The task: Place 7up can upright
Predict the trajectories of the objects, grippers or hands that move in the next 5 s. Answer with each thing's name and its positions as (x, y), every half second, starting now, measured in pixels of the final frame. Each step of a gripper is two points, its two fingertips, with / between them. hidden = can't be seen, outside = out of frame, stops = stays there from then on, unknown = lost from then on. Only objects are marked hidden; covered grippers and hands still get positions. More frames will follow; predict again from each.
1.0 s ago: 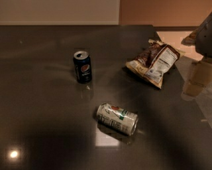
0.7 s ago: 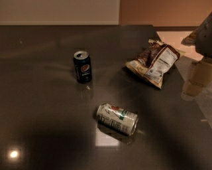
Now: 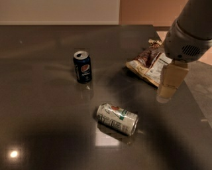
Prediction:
silver 7up can: (117, 119) (117, 119) (117, 119) (117, 119) (117, 119) (117, 119) (117, 118) (117, 115) (116, 108) (116, 99) (117, 91)
robot gripper: (162, 101)/(165, 74) (143, 111)/(147, 82) (127, 121)/(133, 90) (115, 130)/(123, 97) (108, 135)/(117, 101) (105, 135)/(114, 104) (105, 130)/(113, 107) (105, 124)/(112, 106) (104, 117)/(111, 99) (104, 105)/(111, 87) (106, 95)/(110, 75)

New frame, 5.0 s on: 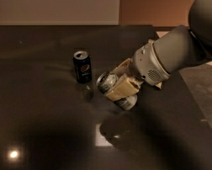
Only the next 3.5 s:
silver 7up can: (117, 91) (118, 89) (120, 90) (120, 93) (120, 96) (119, 97) (119, 98) (118, 98)
robot gripper: (106, 95)/(110, 75) (109, 93)/(113, 74) (112, 94)/(116, 75) (114, 97)/(118, 78) (116, 101)/(119, 81) (116, 102)/(119, 82) (116, 104)/(118, 83) (115, 105)/(118, 83)

